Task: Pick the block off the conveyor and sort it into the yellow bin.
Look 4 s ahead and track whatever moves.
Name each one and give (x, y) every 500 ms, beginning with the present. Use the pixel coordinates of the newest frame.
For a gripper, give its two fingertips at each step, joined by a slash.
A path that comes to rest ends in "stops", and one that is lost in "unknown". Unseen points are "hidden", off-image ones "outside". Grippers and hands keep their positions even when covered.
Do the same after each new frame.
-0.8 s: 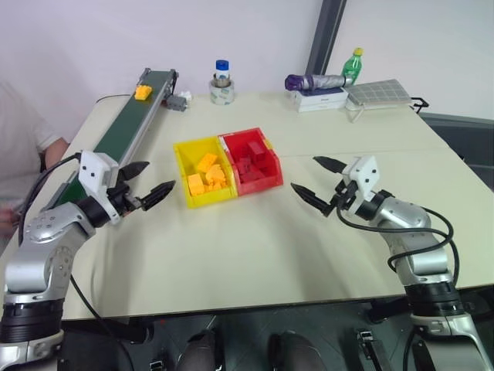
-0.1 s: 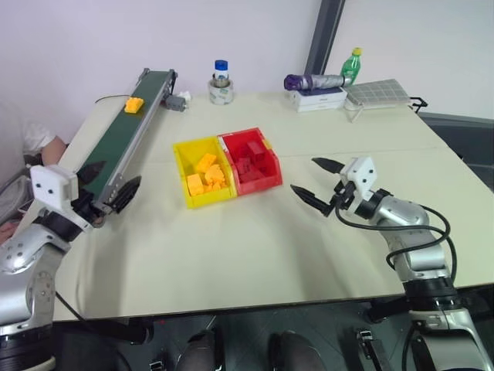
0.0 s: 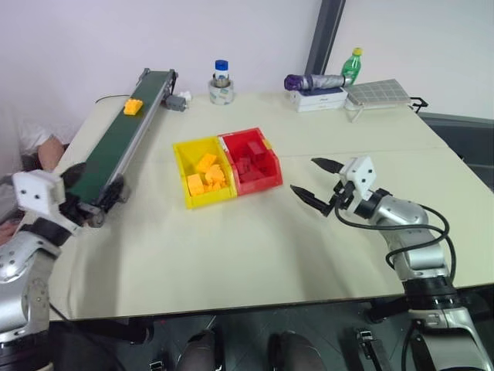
yellow toy block: (133, 107) (126, 117) (119, 128) (108, 140) (100, 152) (91, 163) (135, 149) (185, 162) (196, 166)
left gripper: (86, 162)/(123, 175) (32, 172)/(76, 174) (15, 159)/(67, 166) (55, 145)/(94, 154) (72, 152)/(106, 155) (78, 162)/(101, 164) (125, 146)/(146, 149) (181, 145)/(203, 150) (168, 152)/(192, 164)
right gripper: (310, 159)/(289, 185) (303, 157)/(283, 184) (294, 158)/(276, 187) (279, 163)/(265, 194) (279, 162)/(264, 194) (281, 160)/(266, 193) (284, 159)/(268, 192) (291, 160)/(274, 191) (295, 161)/(277, 192)

